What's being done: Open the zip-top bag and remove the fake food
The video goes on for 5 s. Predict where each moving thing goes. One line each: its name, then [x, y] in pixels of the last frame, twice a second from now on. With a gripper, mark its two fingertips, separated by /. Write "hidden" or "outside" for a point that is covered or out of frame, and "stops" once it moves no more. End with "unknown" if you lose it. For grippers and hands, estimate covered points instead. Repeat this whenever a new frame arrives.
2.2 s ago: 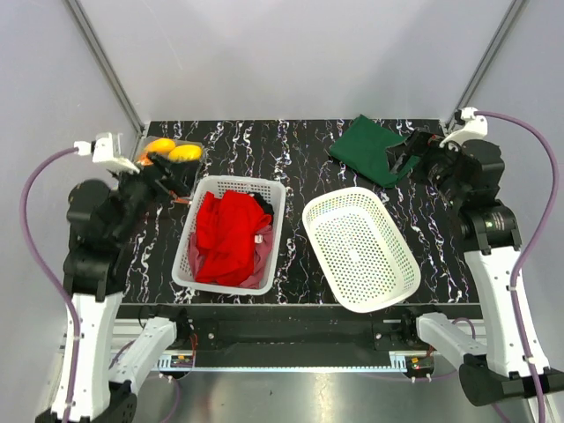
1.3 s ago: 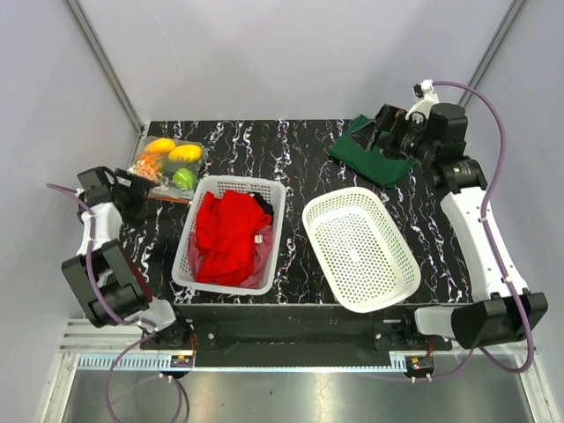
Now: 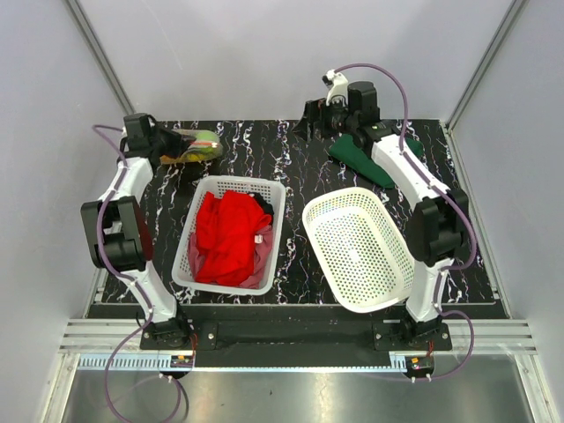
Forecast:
clear zip-top bag: [190, 146] [223, 148] [243, 150] [248, 152] [252, 155] [254, 155] [254, 155] [254, 155] [255, 155] [263, 154] [277, 147]
green fake fruit: [205, 139] [240, 145] [259, 152] [266, 154] [271, 156] [273, 159] [273, 161] [273, 161] [275, 160] [285, 154] [301, 145]
fake pineapple: [176, 153] [211, 154] [230, 155] [234, 156] [239, 154] [241, 151] [241, 151] [241, 151] [242, 151] [251, 153] [268, 157]
orange-yellow fake mango: [171, 159] [202, 157] [223, 158] [228, 160] [233, 163] [235, 165] [235, 165] [235, 166] [236, 167] [244, 169] [259, 170]
yellow fake lemon: [197, 156] [228, 159] [246, 162] [252, 164] [258, 169] [260, 172] [260, 172] [260, 172] [261, 172] [269, 171] [283, 168]
robot's left gripper: [195, 138]/[195, 138] [231, 134]/[231, 134] [248, 137]/[248, 137] [254, 131]/[254, 131] [244, 126]/[257, 120] [270, 111]/[280, 121] [279, 124]/[285, 133] [282, 128]/[285, 133] [282, 132]/[282, 132] [270, 130]/[270, 130] [240, 147]/[240, 147]
robot's right gripper: [293, 132]/[313, 125] [279, 144]/[290, 126] [271, 151]/[277, 134] [267, 140]/[267, 140] [269, 136]/[269, 136] [274, 142]/[274, 142] [275, 144]/[275, 144] [275, 144]/[275, 144] [275, 144]/[275, 144] [289, 132]/[289, 132] [307, 119]/[307, 119]

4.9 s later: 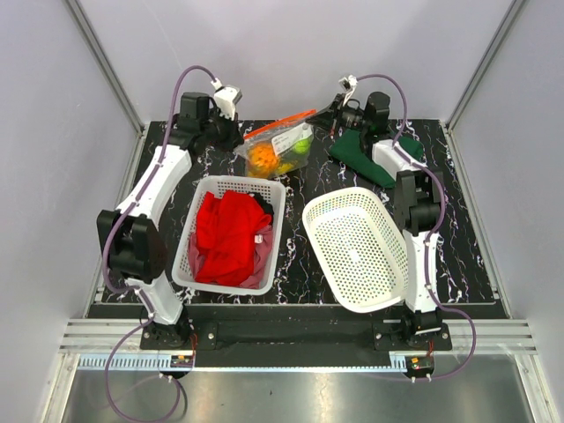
clear zip-top bag: [278, 146] [276, 149] [274, 152] [274, 152] [274, 152] [272, 151] [265, 148] [266, 150] [273, 145] [278, 144] [282, 145]
green fake fruit: [301, 144] [301, 151] [300, 156] [300, 156] [300, 156] [295, 152] [282, 144] [276, 141] [283, 134] [286, 134] [288, 133]
fake pineapple: [269, 156] [267, 160] [263, 158] [263, 158] [263, 159] [261, 158] [256, 156] [260, 157] [267, 156] [270, 157] [275, 158]
orange-yellow fake mango: [259, 170] [259, 170] [256, 170] [256, 171] [257, 171] [255, 170] [246, 168] [250, 169] [254, 169] [256, 170] [261, 171]
yellow fake lemon: [283, 167] [283, 170] [283, 174] [283, 174] [283, 174] [281, 171] [271, 164] hidden hidden hidden hidden
robot's left gripper: [242, 140]/[242, 140] [231, 147]/[246, 151] [254, 114]/[268, 123] [266, 118]/[275, 124] [274, 131]/[277, 134] [276, 138]/[276, 138] [262, 132]/[262, 132] [266, 126]/[266, 126] [263, 109]/[263, 109] [268, 110]/[268, 110] [271, 111]/[271, 111]
robot's right gripper: [307, 120]/[307, 120] [306, 128]/[306, 128] [304, 134]/[304, 134] [304, 134]/[304, 134] [301, 134]/[301, 134] [300, 130]/[300, 126] [307, 122]/[325, 128] [270, 130]/[290, 139] [301, 155]/[301, 155] [308, 151]/[322, 152] [291, 124]/[300, 123]

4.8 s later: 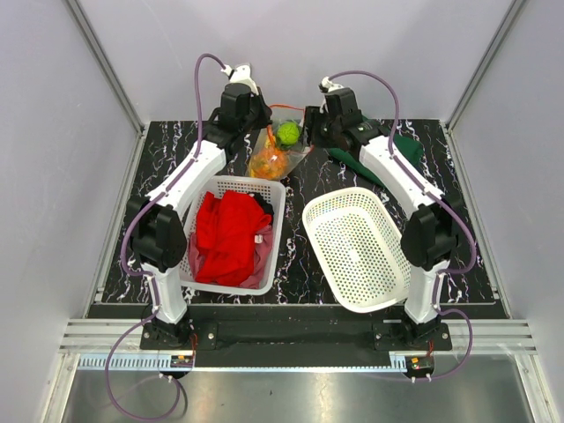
clear zip-top bag: [281, 144] [283, 147] [284, 150] [285, 150] [283, 148] [290, 153] [302, 154] [310, 158] [306, 164] [303, 165] [302, 165]
green fake fruit: [288, 133] [288, 132] [287, 131] hidden hidden [301, 143] [310, 139] [316, 140] [309, 145] [303, 140] [300, 137]
fake pineapple: [273, 158] [278, 159] [282, 160] [287, 160] [286, 156] [290, 160] [300, 161] [308, 164] stops
orange-yellow fake mango: [259, 171] [262, 171] [264, 172] [264, 172] [263, 170] [270, 172] [283, 178] [292, 186] [291, 189] stops
yellow fake lemon: hidden hidden [265, 154] [263, 152] [260, 152] [274, 156] [285, 161] [293, 167] [293, 169] [287, 167] [283, 166]
robot's left gripper: [270, 111]/[270, 111] [272, 111]/[272, 111] [282, 116]/[282, 116] [290, 113]/[290, 113] [296, 115]/[296, 115] [295, 122]/[295, 122] [290, 117]/[290, 117] [296, 119]/[296, 119] [281, 139]/[281, 139] [282, 134]/[282, 134] [286, 133]/[286, 133]
robot's right gripper: [300, 140]/[316, 140] [282, 130]/[290, 130] [283, 135]/[297, 134] [278, 138]/[299, 137] [278, 132]/[288, 131] [287, 145]/[287, 145] [297, 127]/[299, 126] [298, 128]/[303, 127] [296, 143]/[308, 142] [293, 144]/[313, 144] [286, 143]/[303, 143]

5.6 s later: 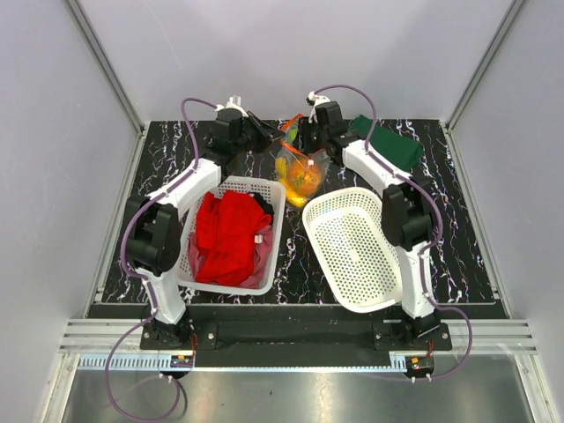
green fake fruit: [298, 135] [296, 131] [297, 149] [300, 154] [301, 132] [338, 195] [347, 244] [352, 245] [356, 241] stops
orange-yellow fake mango: [294, 195] [300, 196] [292, 198] [291, 198] [290, 197] [290, 197] [290, 197] [290, 197] [290, 197] [284, 193] [274, 182]
yellow fake lemon: [283, 167] [293, 174] [292, 180] [291, 180] [289, 168] [288, 167] [288, 167] [288, 167] [288, 167] [284, 163] [276, 162]
robot's right gripper: [296, 146]/[306, 145] [296, 142]/[307, 139] [297, 162]/[307, 159] [300, 165]/[311, 163] [302, 141]/[313, 139] [338, 206]/[350, 206] [343, 251]/[355, 255] [336, 232]/[359, 238] [309, 139]/[331, 140] [297, 151]/[308, 151] [286, 155]/[305, 155]

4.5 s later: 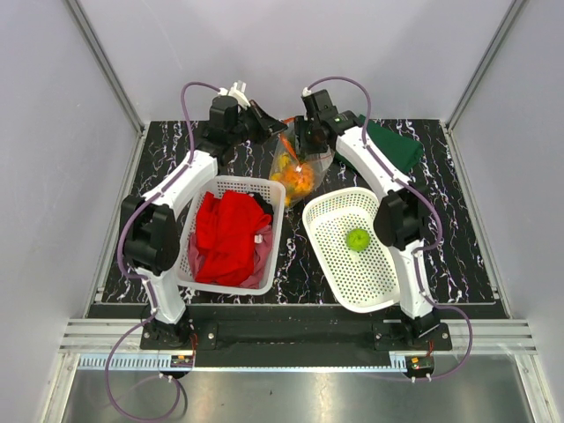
fake pineapple: [299, 170] [296, 171] [292, 171] [297, 169] [299, 168] [295, 161] [294, 158] [295, 160] [300, 158] [301, 159] [292, 149]
orange-yellow fake mango: [283, 193] [273, 181] [265, 176] [274, 180] [283, 188] [285, 189] [289, 191] [289, 196] [293, 200] [292, 200] [294, 195]
yellow fake lemon: [284, 163] [275, 162] [267, 159] [276, 163] [284, 172] [289, 174] [293, 175] [298, 179] [305, 186] [303, 185] [309, 176]
robot's left gripper: [285, 126]/[285, 126] [289, 125]/[289, 125] [296, 129]/[296, 129] [285, 122]/[285, 122] [276, 115]/[276, 115] [268, 116]/[268, 116] [268, 123]/[268, 123] [266, 122]/[266, 122] [269, 134]/[269, 134] stops
robot's right gripper: [296, 152]/[308, 152] [285, 157]/[305, 157] [287, 158]/[291, 158] [294, 154]/[294, 154] [296, 153]/[296, 153] [298, 143]/[298, 143] [300, 138]/[300, 138] [293, 148]/[293, 148] [305, 141]/[305, 141] [306, 143]/[306, 143] [288, 127]/[288, 127]

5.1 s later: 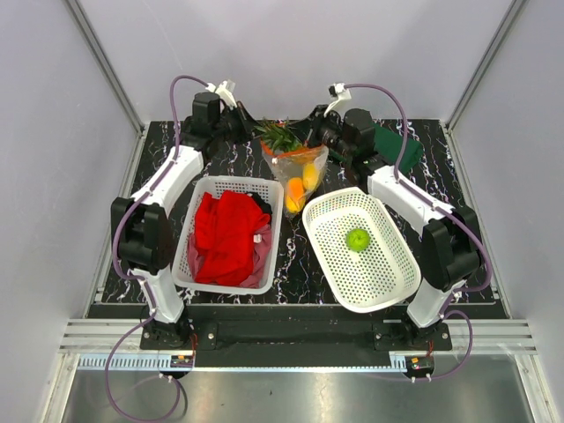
clear zip-top bag: [296, 171] [299, 170] [294, 168] [288, 164] [287, 159] [290, 155] [292, 154] [295, 159] [295, 163] [295, 166] [294, 168]
fake pineapple: [291, 148] [299, 140] [295, 132] [304, 134] [352, 218] [358, 261] [350, 260] stops
orange-yellow fake mango: [294, 195] [292, 198] [287, 197] [288, 198] [288, 198] [281, 190] stops
yellow fake lemon: [310, 175] [301, 179] [283, 173] [285, 172] [285, 172] [280, 166] [281, 164] [287, 167] [290, 169] [291, 172] [289, 174]
robot's left gripper: [267, 131]/[267, 131] [267, 135]/[267, 135] [272, 140]/[272, 140] [264, 138]/[264, 138] [264, 136]/[264, 136] [272, 129]/[272, 129] [279, 128]/[279, 128] [288, 129]/[288, 129] [289, 134]/[289, 134] stops
robot's right gripper: [289, 125]/[289, 125] [298, 122]/[298, 122] [296, 110]/[296, 110] [303, 102]/[303, 102] [354, 190]/[354, 190] [370, 248]/[371, 248] [348, 197]/[369, 203] [303, 128]/[312, 128] [297, 146]/[299, 146] [293, 158]/[300, 158] [281, 167]/[299, 167]

